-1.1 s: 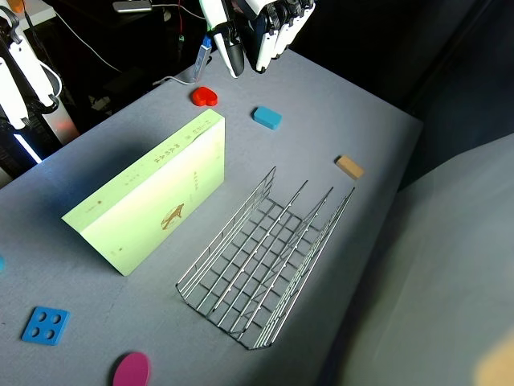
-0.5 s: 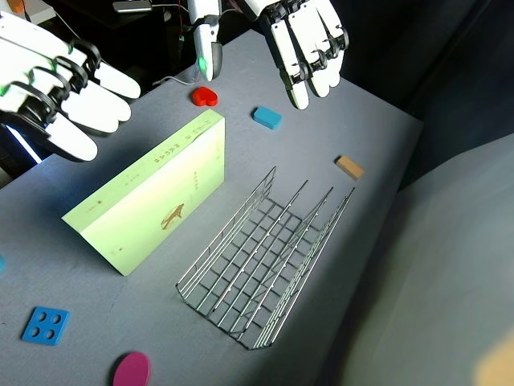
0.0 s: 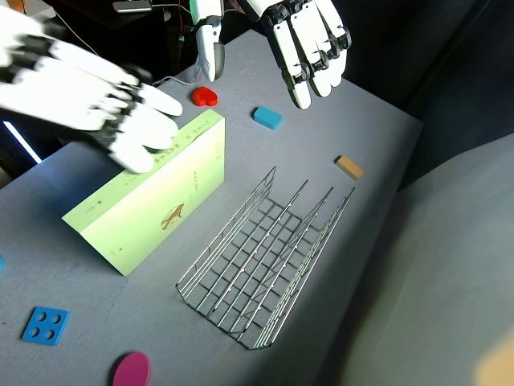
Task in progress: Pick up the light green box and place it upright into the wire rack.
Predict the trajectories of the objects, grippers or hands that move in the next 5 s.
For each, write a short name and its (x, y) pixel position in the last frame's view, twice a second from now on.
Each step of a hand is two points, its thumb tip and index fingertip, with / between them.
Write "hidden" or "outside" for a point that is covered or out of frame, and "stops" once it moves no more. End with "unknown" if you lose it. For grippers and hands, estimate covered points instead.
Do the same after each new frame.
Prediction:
light green box: (152, 191) (152, 191) (152, 191) (152, 191) (151, 190) (143, 189) (129, 189) (141, 195) (171, 205) (212, 195) (243, 178)
left robot hand: (100, 109)/(181, 109) (114, 122)/(197, 135) (127, 135)/(213, 161) (138, 151)/(210, 175) (143, 162)/(194, 173) (139, 165)/(183, 174) (122, 155)/(178, 165) (134, 154)/(199, 163) (168, 163)/(236, 171) (207, 158)/(271, 157) (230, 148)/(296, 143)
right robot hand: (212, 80)/(304, 108) (216, 81)/(307, 107) (221, 82)/(309, 107) (226, 82)/(313, 107) (237, 82)/(320, 104) (247, 80)/(327, 100) (250, 80)/(329, 99) (250, 80)/(329, 99) (250, 80)/(329, 99) (251, 80)/(329, 99) (259, 77)/(337, 94)

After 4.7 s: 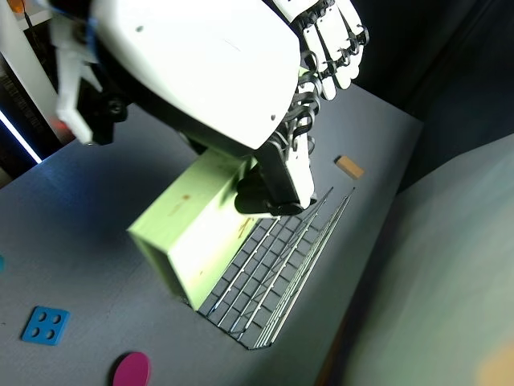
light green box: (228, 187) (252, 172) (255, 189) (257, 203) (257, 211) (244, 224) (242, 228) stops
left robot hand: (218, 153)/(283, 147) (237, 145)/(305, 141) (241, 165)/(302, 161) (245, 183)/(298, 179) (244, 191)/(294, 187) (232, 206)/(279, 205) (227, 210)/(277, 211) (227, 205)/(287, 209) (228, 198)/(299, 205) (229, 191)/(312, 201) (133, 185)/(238, 207)
right robot hand: (251, 80)/(329, 99) (265, 74)/(342, 90) (265, 74)/(343, 89) (266, 73)/(343, 87) (264, 73)/(343, 87) (251, 74)/(333, 91) (235, 79)/(317, 99) (227, 81)/(309, 103) (221, 82)/(304, 105) (215, 84)/(300, 108) (217, 84)/(300, 108)

